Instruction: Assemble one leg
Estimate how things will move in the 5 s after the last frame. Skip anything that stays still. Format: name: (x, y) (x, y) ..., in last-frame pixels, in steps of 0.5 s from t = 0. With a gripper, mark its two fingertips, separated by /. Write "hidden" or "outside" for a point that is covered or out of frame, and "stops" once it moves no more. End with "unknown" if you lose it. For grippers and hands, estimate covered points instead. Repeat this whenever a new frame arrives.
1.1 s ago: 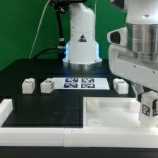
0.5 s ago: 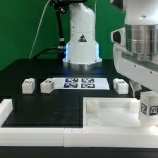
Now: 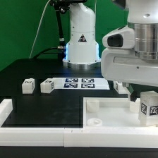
gripper: (136, 101)/outside (138, 104)/outside (141, 106)/outside (145, 105)/outside (143, 104)/(157, 106) (144, 102)/(154, 108) (141, 100)/outside (139, 101)/outside (136, 105)/outside (134, 106)/outside (142, 106)/(156, 104)

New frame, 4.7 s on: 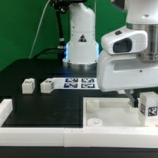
white table leg with tags: (149, 110) (148, 109) (148, 109) (149, 110) (149, 110) (149, 110) (149, 110) (149, 110) (149, 110) (150, 110) (145, 109)
white square tabletop: (120, 116) (119, 116) (119, 116) (120, 115) (120, 115) (120, 116) (120, 116) (120, 116) (120, 116) (120, 116) (116, 114)
gripper: (137, 106)/outside (141, 106)/(156, 105) (139, 104)/(153, 107) (145, 102)/(153, 108) (145, 100)/(152, 111) (140, 99)/outside (138, 101)/outside (136, 105)/outside (135, 106)/outside (143, 105)/(157, 105) (138, 104)/(153, 106)

